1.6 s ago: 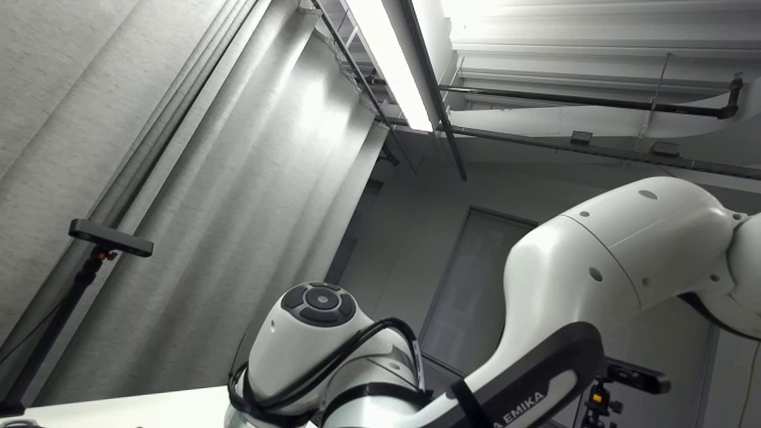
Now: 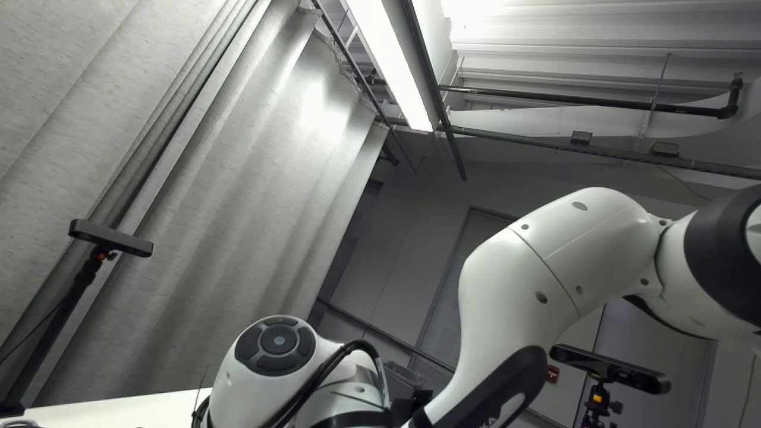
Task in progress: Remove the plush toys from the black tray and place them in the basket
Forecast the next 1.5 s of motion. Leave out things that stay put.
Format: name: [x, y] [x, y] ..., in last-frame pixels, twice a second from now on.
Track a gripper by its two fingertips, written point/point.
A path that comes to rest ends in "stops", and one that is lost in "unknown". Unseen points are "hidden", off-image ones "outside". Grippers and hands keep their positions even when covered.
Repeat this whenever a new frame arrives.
gripper: outside outside [265, 419]/[197, 424] [269, 419]/[201, 424]

